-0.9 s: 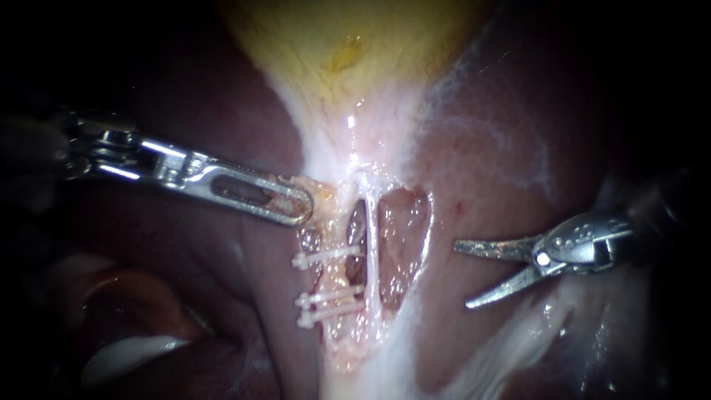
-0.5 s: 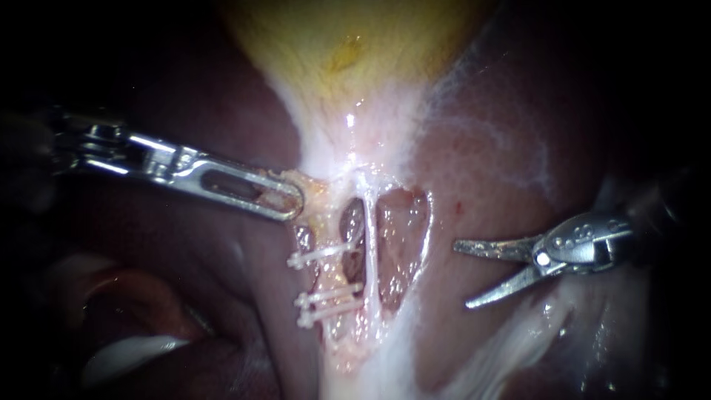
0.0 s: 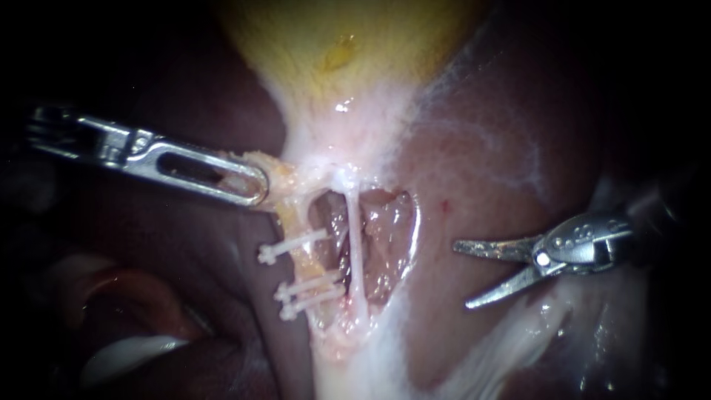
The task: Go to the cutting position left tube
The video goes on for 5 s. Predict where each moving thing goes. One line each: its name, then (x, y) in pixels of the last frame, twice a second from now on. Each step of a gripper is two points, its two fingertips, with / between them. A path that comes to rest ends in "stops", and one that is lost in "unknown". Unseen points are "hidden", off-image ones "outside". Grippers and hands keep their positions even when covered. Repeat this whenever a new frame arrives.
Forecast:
right gripper: (453, 246)/(465, 306) (448, 247)/(459, 307) (407, 241)/(413, 299) (366, 236)/(367, 292) (333, 249)/(334, 303) (314, 256)/(315, 309) (303, 254)/(299, 306) (292, 252)/(282, 303) (306, 252)/(281, 300) (302, 254)/(274, 297) (292, 257)/(253, 296)

